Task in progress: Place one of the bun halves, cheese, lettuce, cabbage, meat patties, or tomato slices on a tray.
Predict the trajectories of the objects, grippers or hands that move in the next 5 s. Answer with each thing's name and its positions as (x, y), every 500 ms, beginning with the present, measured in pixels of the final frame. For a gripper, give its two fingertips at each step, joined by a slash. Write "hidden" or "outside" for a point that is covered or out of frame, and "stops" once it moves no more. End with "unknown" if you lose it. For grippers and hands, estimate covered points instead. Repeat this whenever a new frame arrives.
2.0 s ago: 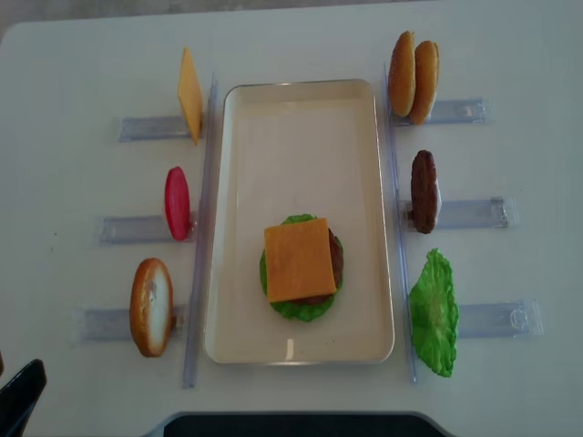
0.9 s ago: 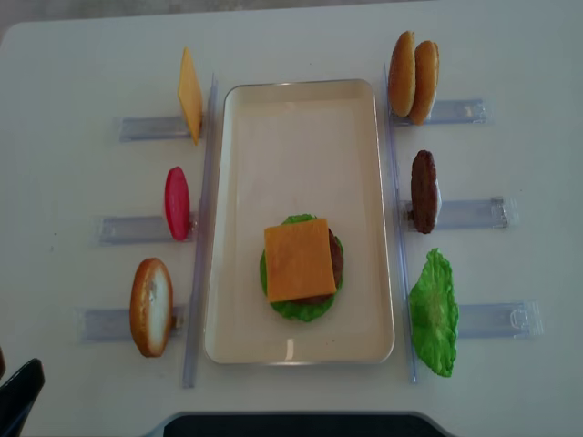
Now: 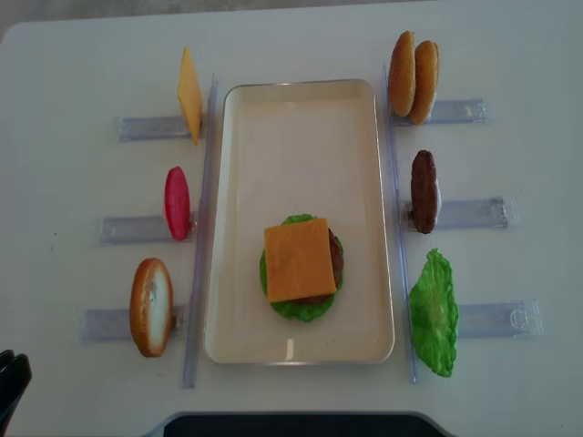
right gripper: outside outside outside outside outside (501, 21)/(564, 20) (429, 35)/(491, 29) (379, 40)/(439, 35) (369, 52)/(425, 44) (374, 68)/(428, 53) (379, 69)/(428, 54)

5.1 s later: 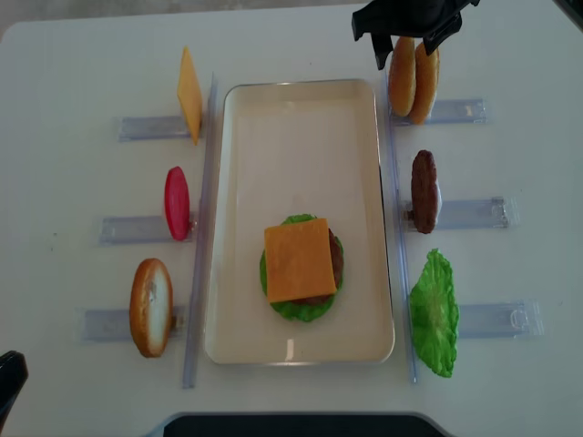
sesame top bun half: (402, 74) (402, 74) (402, 73) (401, 73) (400, 73) (396, 54) (405, 28) (427, 5) (457, 39) (484, 115) (474, 174)
right gripper: (380, 69)/(428, 55) (373, 76)/(419, 63) (385, 68)/(417, 58) (389, 69)/(415, 59) (392, 69)/(412, 60) (389, 49)/(407, 41) outside outside (462, 37)/(486, 33) (481, 107)/(505, 104) (465, 167)/(490, 166)

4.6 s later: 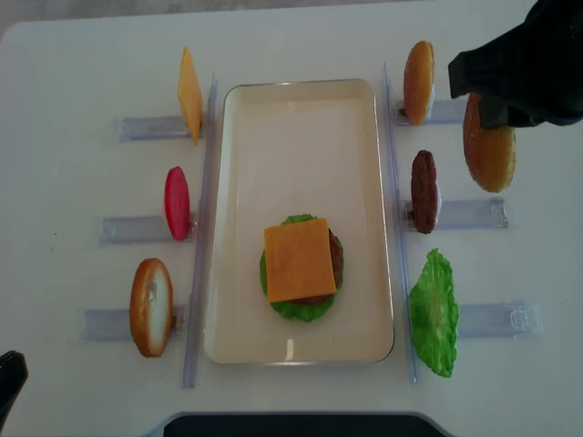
sesame top bun half: (489, 132) (470, 185) (436, 215) (396, 196) (377, 178) (344, 205) (316, 237) (305, 249) (294, 255) (284, 251) (291, 259)
right gripper: (486, 126)/(510, 123) (460, 177)/(485, 177) (429, 204)/(454, 207) (405, 181)/(426, 190) (394, 163)/(410, 176) (358, 194)/(374, 204) (325, 225)/(340, 233) (314, 234)/(328, 243) (302, 238)/(317, 247) (293, 233)/(308, 242) (299, 239)/(314, 247)

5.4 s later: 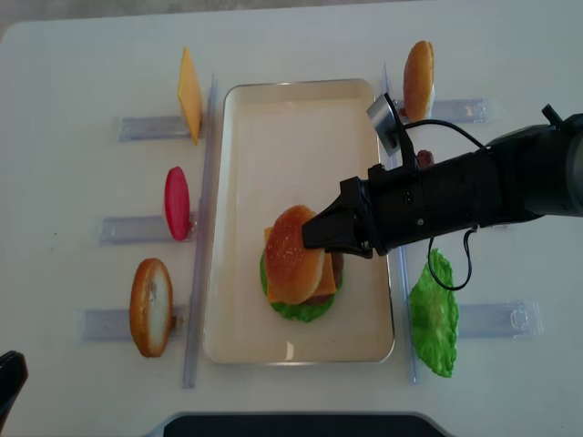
right gripper: (303, 235)/(318, 244) (305, 236)/(319, 245) (305, 237)/(320, 246) (305, 236)/(320, 246) (303, 232)/(325, 247) (299, 224)/(334, 250) (307, 212)/(342, 232) (326, 187)/(360, 194) (409, 106)/(437, 111) (497, 52)/(523, 49) (558, 34)/(581, 29)

